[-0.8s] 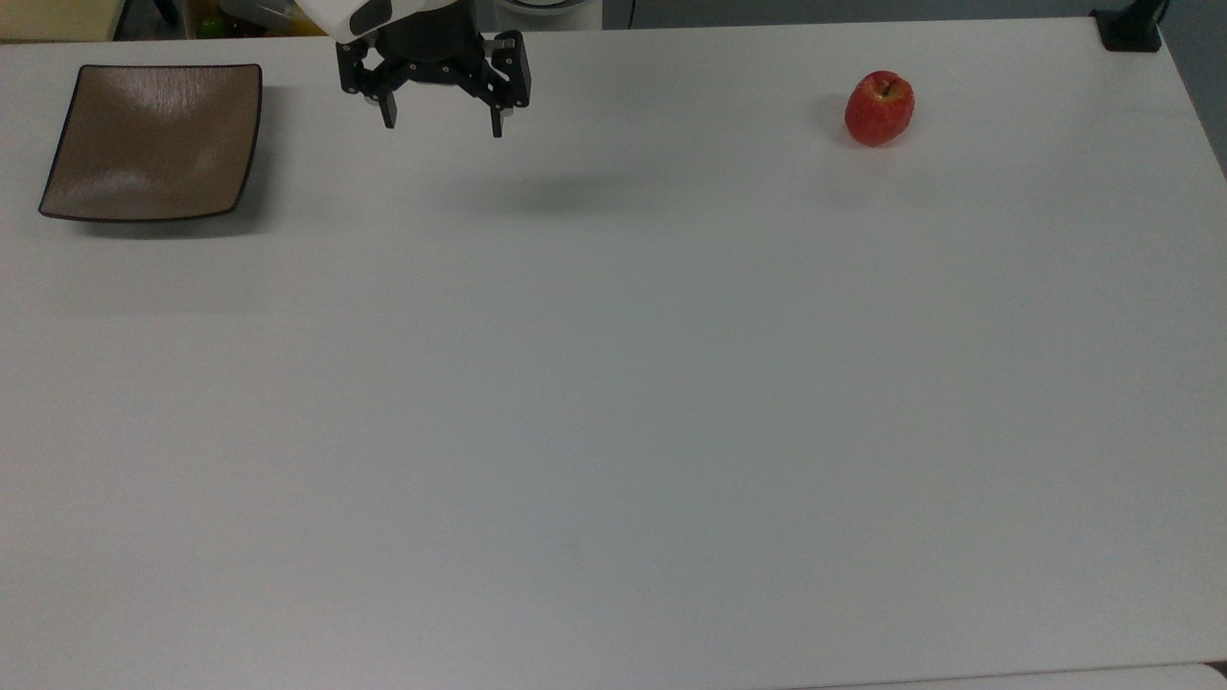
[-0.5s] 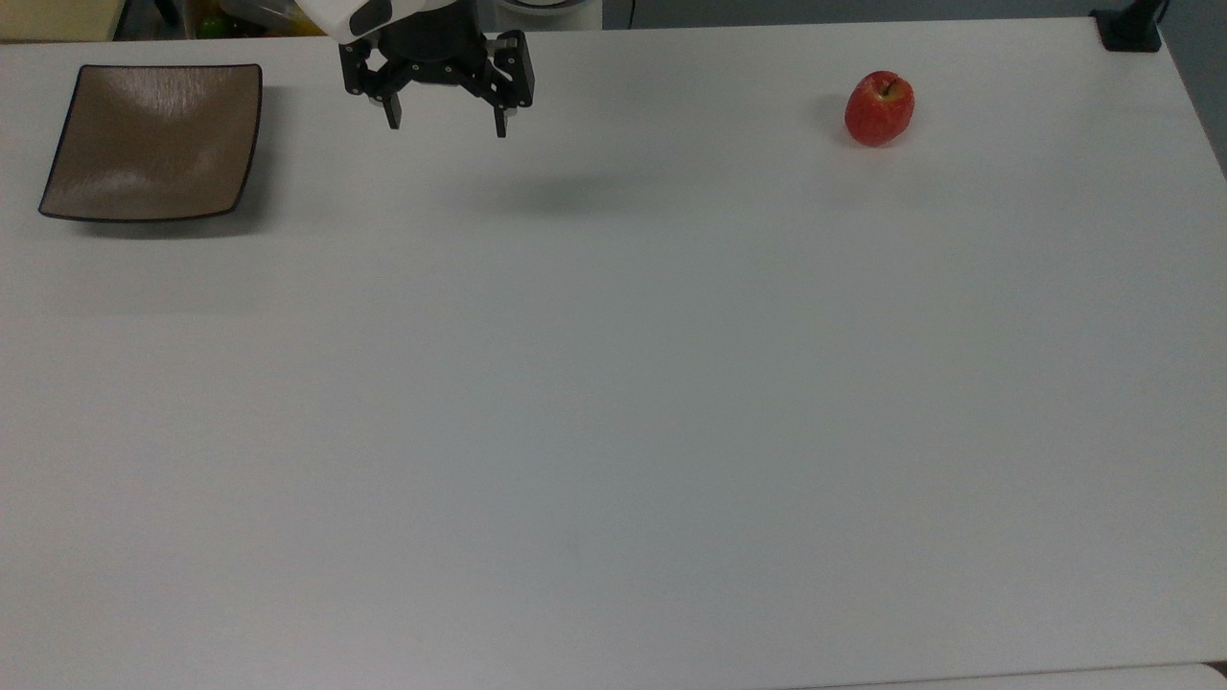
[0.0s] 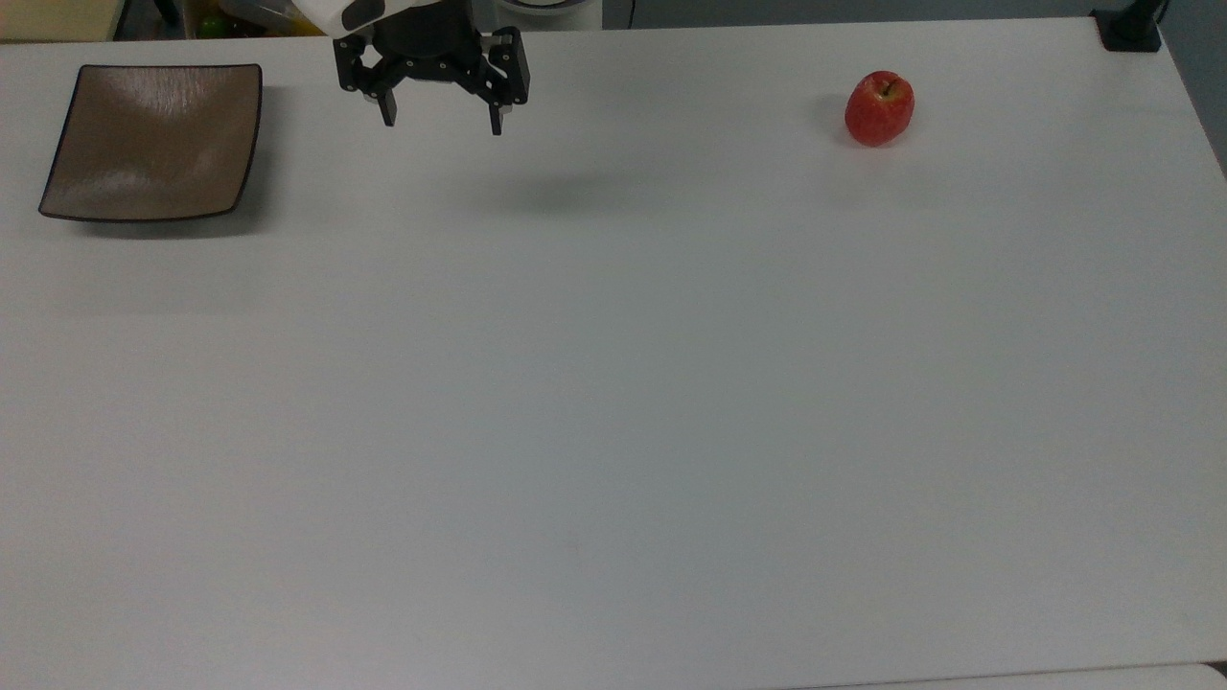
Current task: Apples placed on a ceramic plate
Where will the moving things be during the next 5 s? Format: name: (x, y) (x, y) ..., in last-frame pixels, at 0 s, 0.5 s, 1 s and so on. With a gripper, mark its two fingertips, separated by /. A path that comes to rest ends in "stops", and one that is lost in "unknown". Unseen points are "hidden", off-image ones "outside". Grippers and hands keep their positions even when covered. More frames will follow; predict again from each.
red apple: (880, 109) (880, 109) (880, 109) (880, 109) (880, 109) (880, 109) (880, 109) (876, 109) (880, 111) (849, 135) (687, 183)
gripper: (399, 120)/(496, 127) (414, 119)/(512, 124) (534, 125)/(628, 121) (707, 98)/(789, 80) (787, 73)/(859, 47) (842, 69)/(902, 35) (856, 98)/(912, 61) (856, 106)/(894, 79) (860, 105)/(894, 81) (825, 127)/(866, 107) (676, 180)/(725, 172)

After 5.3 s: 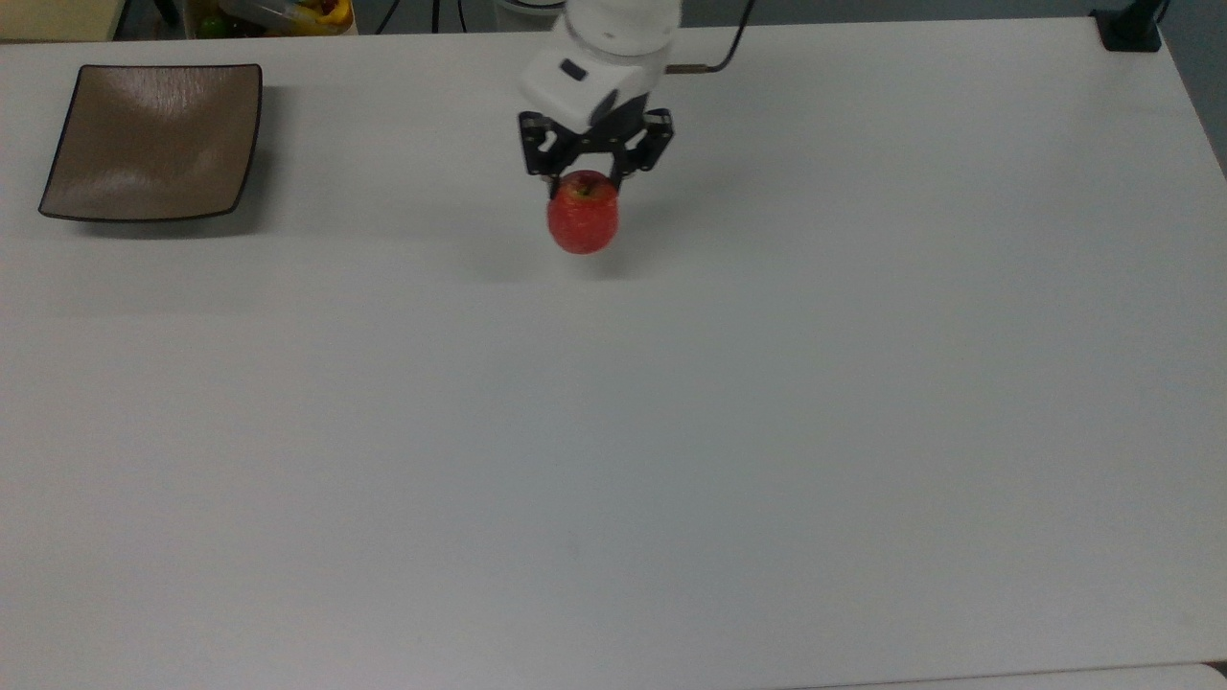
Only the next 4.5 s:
red apple: (583, 213) (382, 184) (225, 136) (177, 119) (184, 126) (174, 127) stops
gripper: (556, 192)/(610, 190) (356, 160)/(415, 166) (199, 112)/(258, 123) (152, 97)/(208, 108) (159, 107)/(212, 118) (142, 102)/(225, 118) (151, 110)/(241, 125) (266, 66)/(365, 72) (393, 72)/(492, 78) (450, 117)/(547, 121)

